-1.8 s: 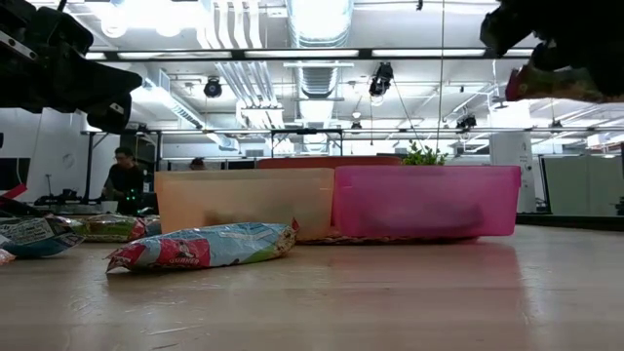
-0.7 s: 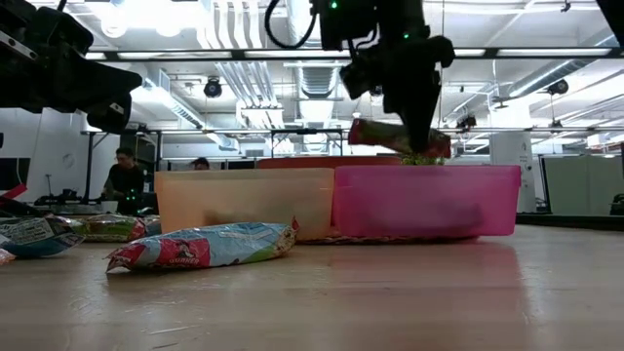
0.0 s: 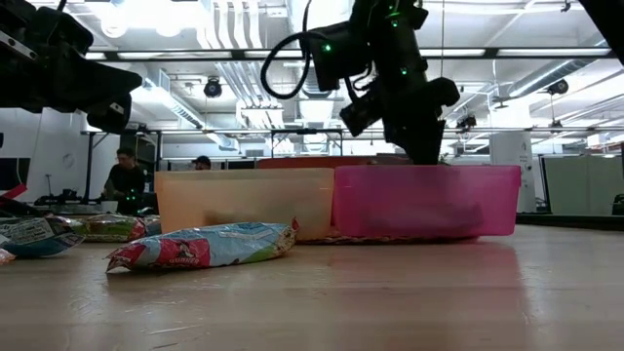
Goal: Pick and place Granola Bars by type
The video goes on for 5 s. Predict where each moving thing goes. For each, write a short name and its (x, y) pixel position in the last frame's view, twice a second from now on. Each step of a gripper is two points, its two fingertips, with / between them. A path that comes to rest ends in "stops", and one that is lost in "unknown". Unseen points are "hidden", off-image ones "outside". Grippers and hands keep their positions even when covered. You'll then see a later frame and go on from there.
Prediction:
robot's right gripper: (428, 184)/(428, 184) (431, 206)/(431, 206) (432, 221)/(432, 220) (430, 220)/(427, 219) (427, 196)/(422, 195) (409, 137)/(404, 142) (410, 85)/(399, 94) (410, 58)/(385, 73) (396, 34)/(348, 48) (330, 45)/(288, 58) (275, 45)/(224, 61)

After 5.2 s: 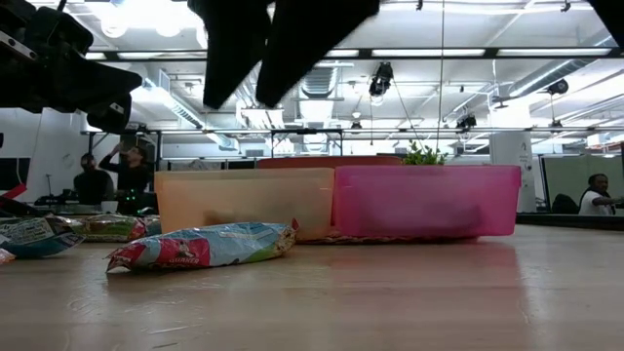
blue and red granola bar: (203, 246) (203, 246) (203, 246) (205, 245) (225, 231) (288, 177) (335, 105) (414, 87) (437, 99) (409, 120) (391, 149)
robot's right gripper: (270, 96)/(218, 101) (269, 217)/(223, 200) (282, 256)/(235, 236) (281, 259)/(251, 250) (280, 245)/(278, 244) (339, 181)/(338, 181) (388, 110)/(387, 111) (460, 114)/(459, 115) (478, 108)/(478, 108) (430, 126)/(430, 126) (412, 155)/(412, 155)

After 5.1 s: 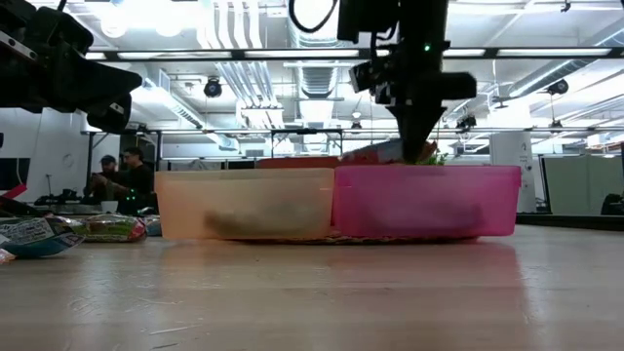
robot's right gripper: (408, 159)/(408, 159) (412, 192)/(412, 192) (411, 213)/(411, 213) (409, 215)/(406, 212) (407, 201)/(402, 199) (402, 165)/(397, 162) (391, 108)/(385, 111) outside/(319, 36) outside outside/(368, 13) outside/(426, 37)

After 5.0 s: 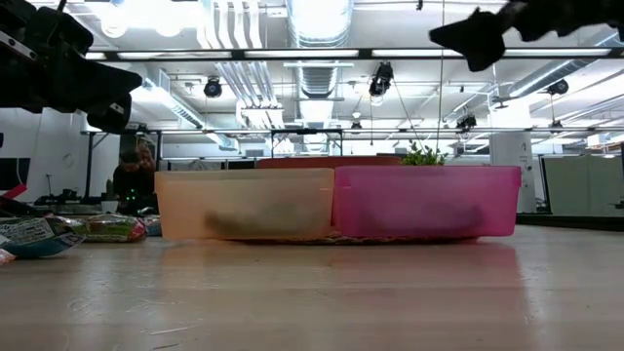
robot's left gripper: (138, 88)/(138, 88) (138, 88)/(138, 88) (138, 88)/(138, 87) (138, 88)/(138, 88) (138, 88)/(138, 88) (138, 88)/(138, 88) (138, 88)/(138, 88) (138, 87)/(138, 87) (138, 88)/(138, 88) (140, 88)/(139, 88) (144, 73)/(132, 62)
robot's right gripper: outside/(426, 37) (517, 15)/(463, 53) (517, 52)/(470, 80) (514, 87)/(475, 108) (521, 98)/(483, 115) (520, 107)/(482, 123) (520, 105)/(483, 125) (520, 105)/(483, 125) (520, 105)/(483, 125) (519, 98)/(483, 119) (522, 59)/(485, 87)

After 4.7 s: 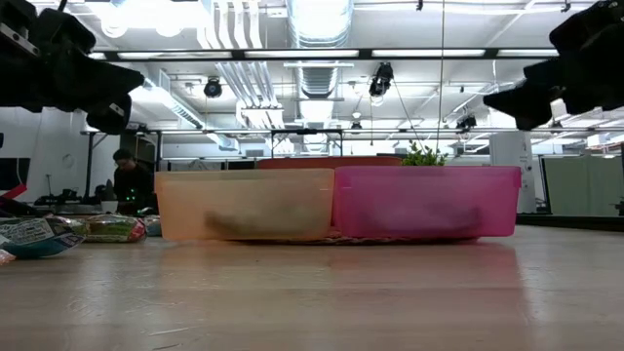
robot's left gripper: (140, 83)/(138, 81) (147, 66)/(132, 50) (149, 25)/(136, 6) (153, 37)/(145, 23) (172, 53)/(162, 45) (194, 79)/(184, 77) (200, 117)/(188, 119) (202, 128)/(193, 131) (203, 136)/(195, 140) (200, 167)/(195, 171) (197, 195)/(191, 198)
robot's right gripper: (520, 77)/(483, 102) (522, 60)/(485, 88) (511, 66)/(481, 92) stops

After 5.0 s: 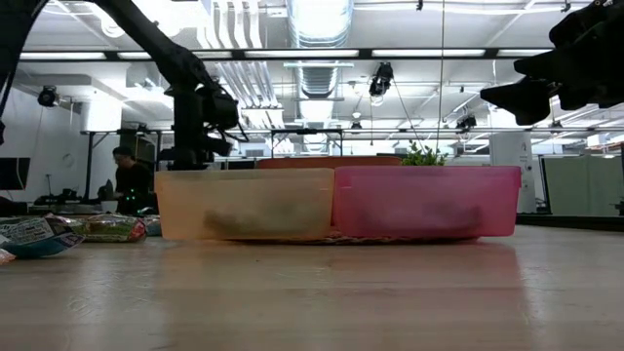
white and pink granola bar: hidden hidden hidden hidden hidden (166, 153) (156, 136) (198, 132) (269, 138) (321, 146) (345, 153)
robot's left gripper: (197, 195)/(191, 198) (192, 212)/(184, 216) (191, 222)/(183, 225) (191, 224)/(190, 225) (192, 194)/(192, 194) (179, 153)/(179, 153) (173, 139)/(173, 139) (219, 134)/(219, 134) (295, 136)/(295, 136) (339, 146)/(339, 146) (358, 150)/(358, 150)

